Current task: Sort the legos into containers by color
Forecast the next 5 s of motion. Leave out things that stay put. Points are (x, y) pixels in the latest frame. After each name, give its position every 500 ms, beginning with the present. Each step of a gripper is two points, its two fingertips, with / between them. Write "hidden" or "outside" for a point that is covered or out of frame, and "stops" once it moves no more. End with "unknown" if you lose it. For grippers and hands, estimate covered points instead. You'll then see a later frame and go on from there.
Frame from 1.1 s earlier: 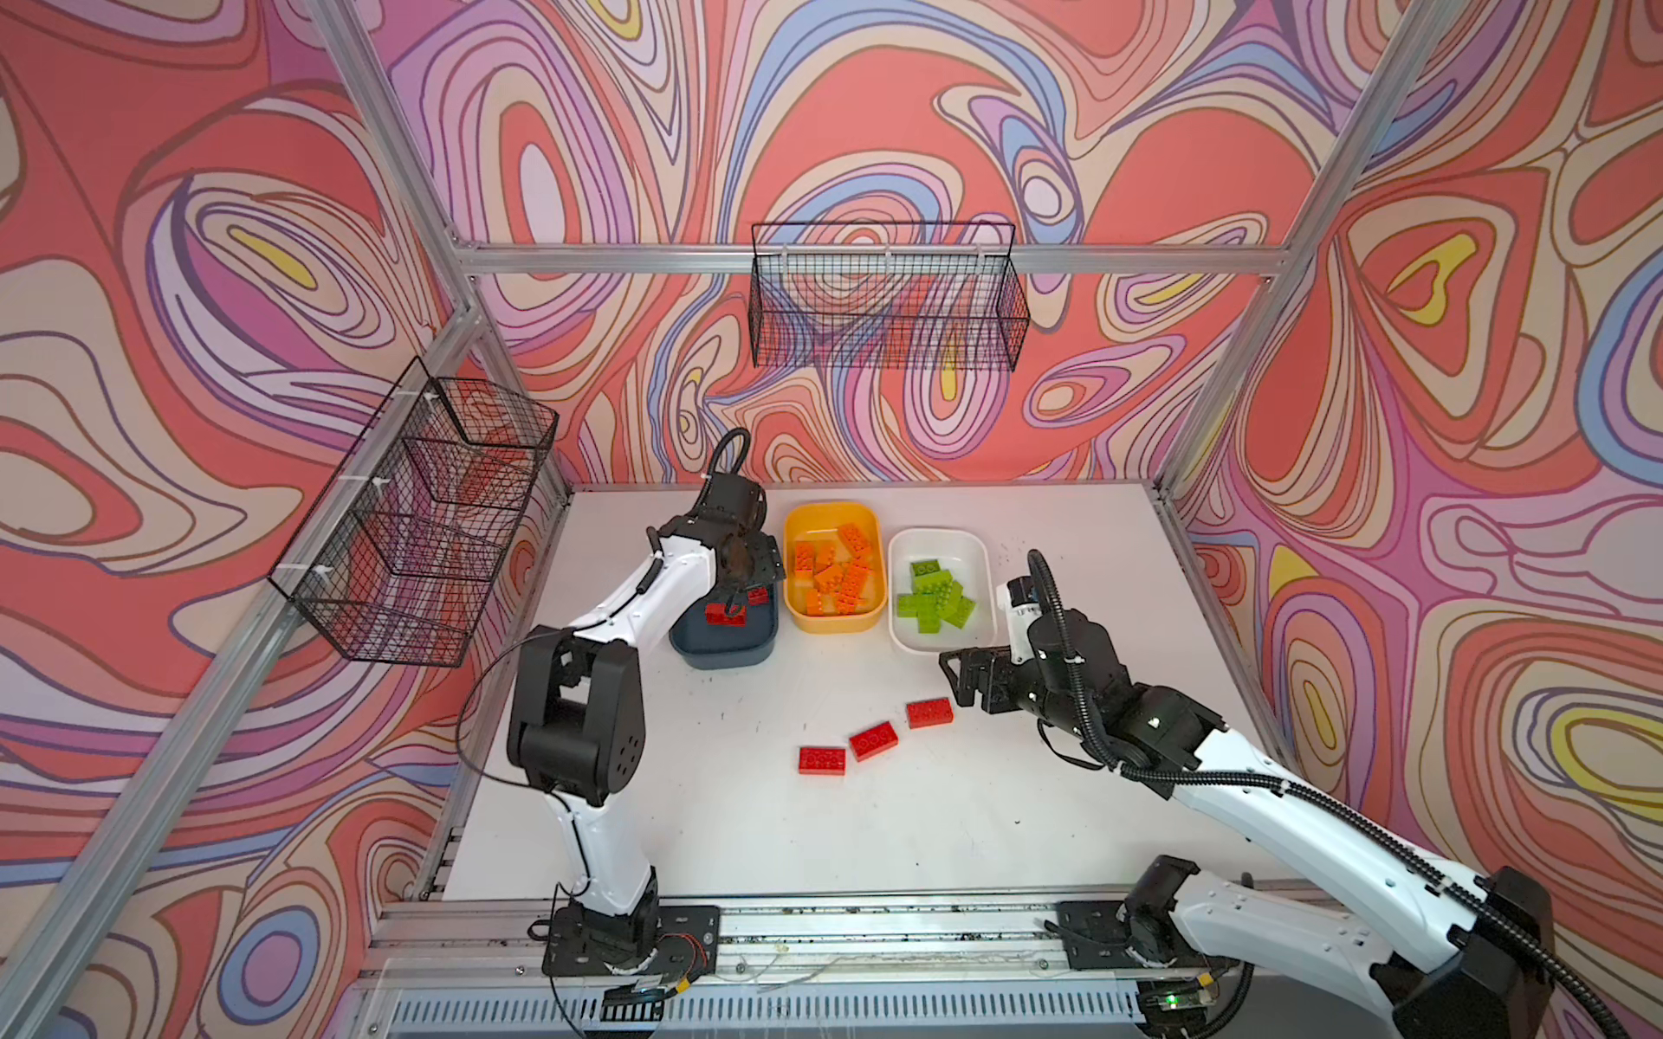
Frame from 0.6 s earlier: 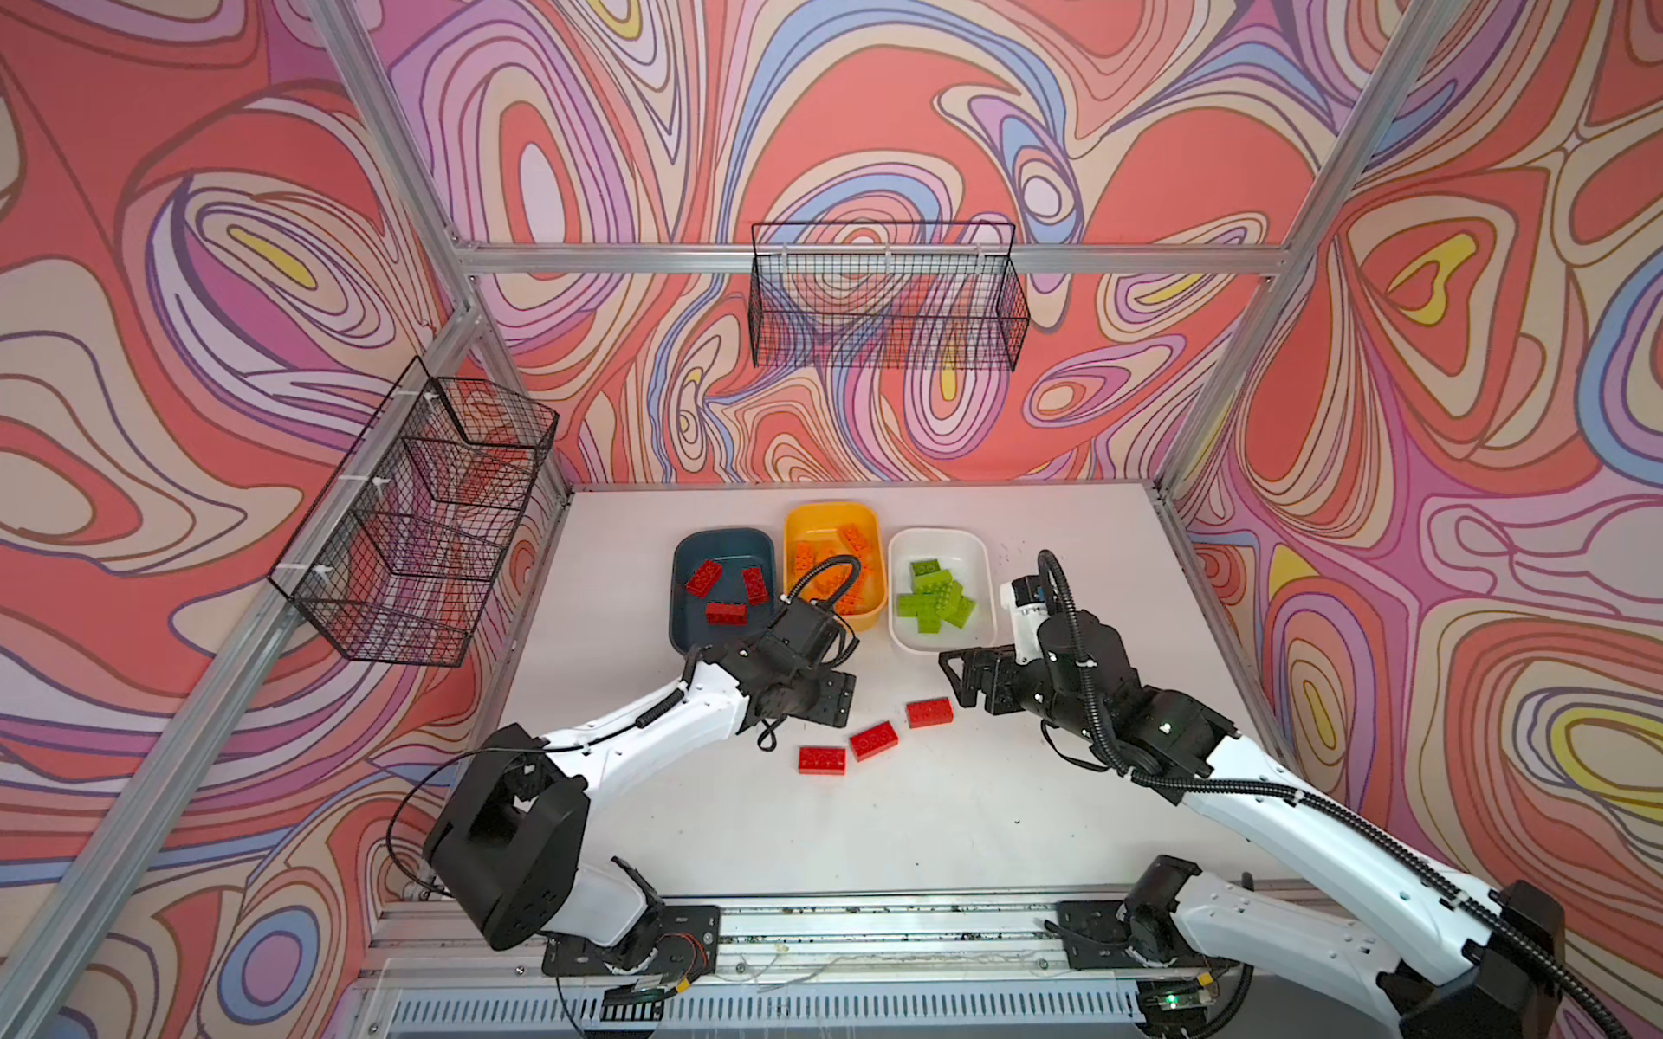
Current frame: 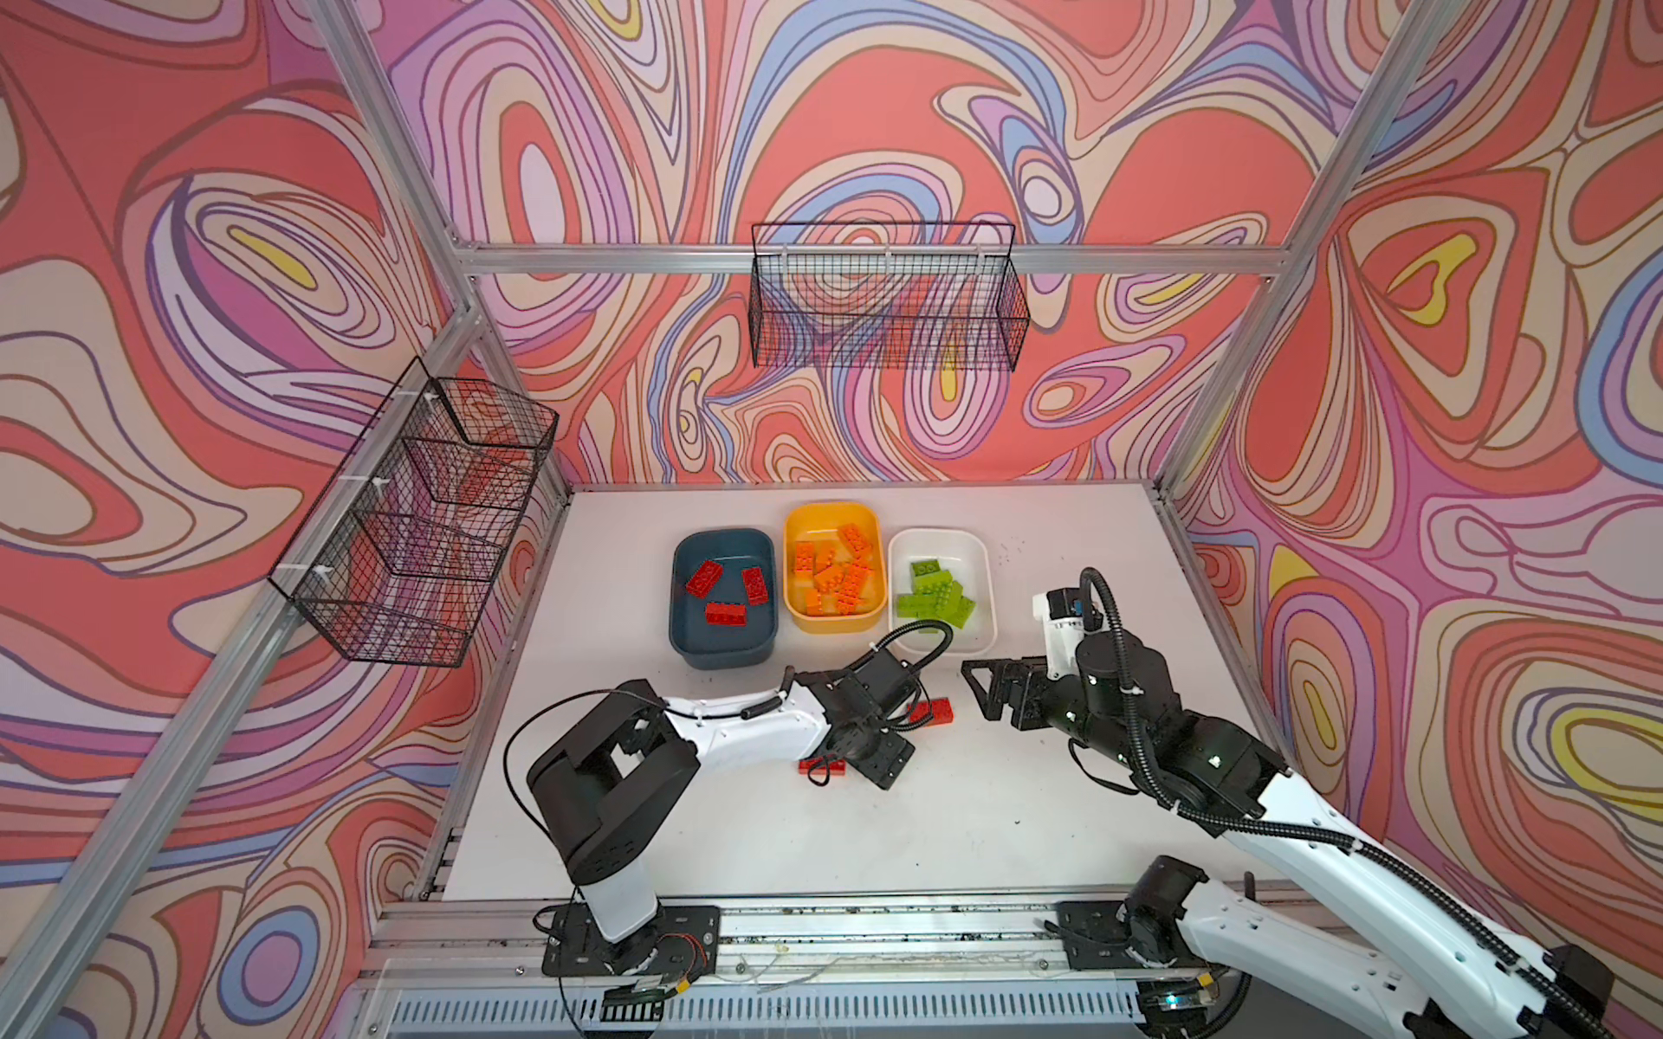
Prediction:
left gripper: (876, 771)/(868, 738) (876, 763)/(867, 734) (876, 755)/(866, 731) (809, 681)/(798, 660) (731, 597)/(719, 580) (738, 604)/(723, 590) (748, 648)/(748, 619) (824, 777)/(824, 745) (828, 777)/(828, 747) (812, 753)/(812, 728) (757, 673)/(757, 651)
right gripper: (964, 668)/(990, 720) (965, 668)/(991, 720) (966, 668)/(992, 720) (956, 666)/(983, 717) (941, 664)/(970, 714) (917, 658)/(947, 705) (913, 655)/(945, 702) (933, 668)/(964, 717) stops

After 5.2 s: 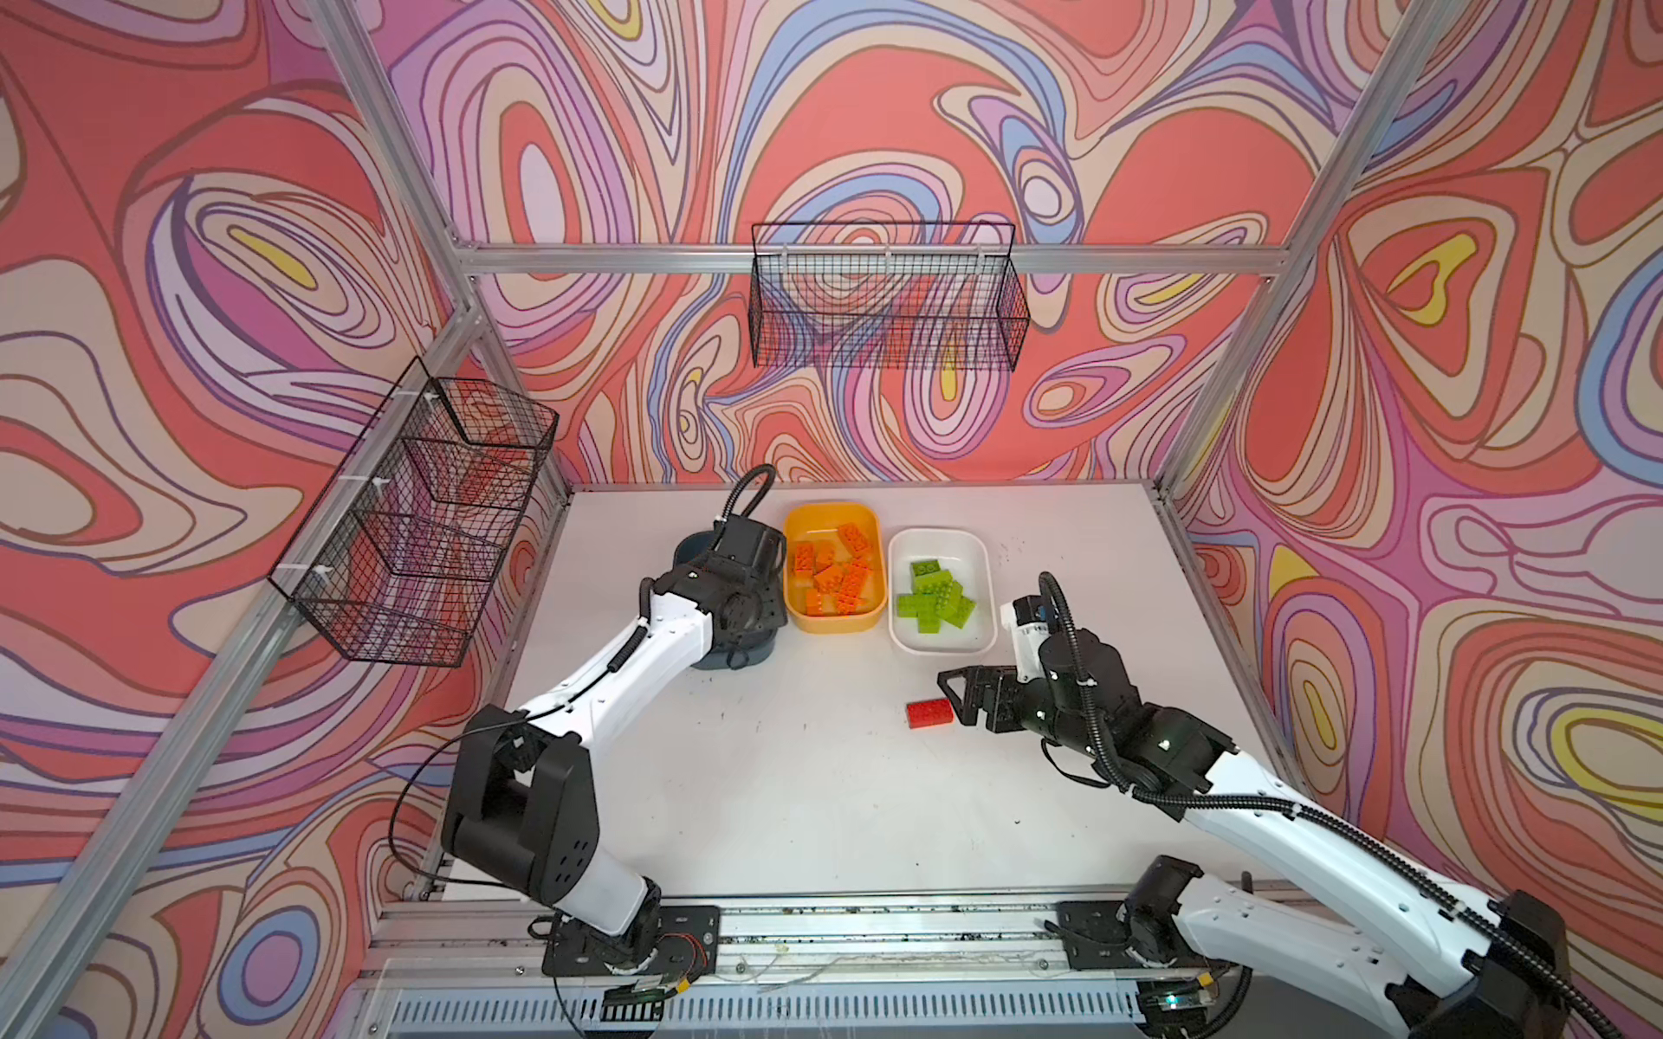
red lego brick: (928, 712) (928, 712) (928, 712) hidden hidden (795, 631) (735, 627) (718, 644) stops
left gripper: (735, 642)/(735, 621) (728, 611)/(728, 586) (756, 673)/(751, 636) (765, 733)/(754, 689) (757, 747)/(744, 703) (752, 752)/(739, 706) (747, 757)/(732, 711) (736, 743)/(718, 700) (714, 692)/(685, 665) (696, 663)/(631, 656) (696, 648)/(620, 643)
right gripper: (938, 675)/(964, 725) (940, 680)/(961, 726) (933, 694)/(942, 738) (907, 703)/(912, 744) (886, 702)/(893, 737) (806, 637)/(814, 667) (725, 610)/(733, 639) (779, 603)/(793, 639) (934, 630)/(937, 676) (1049, 635)/(1037, 682) (1061, 615)/(1047, 657)

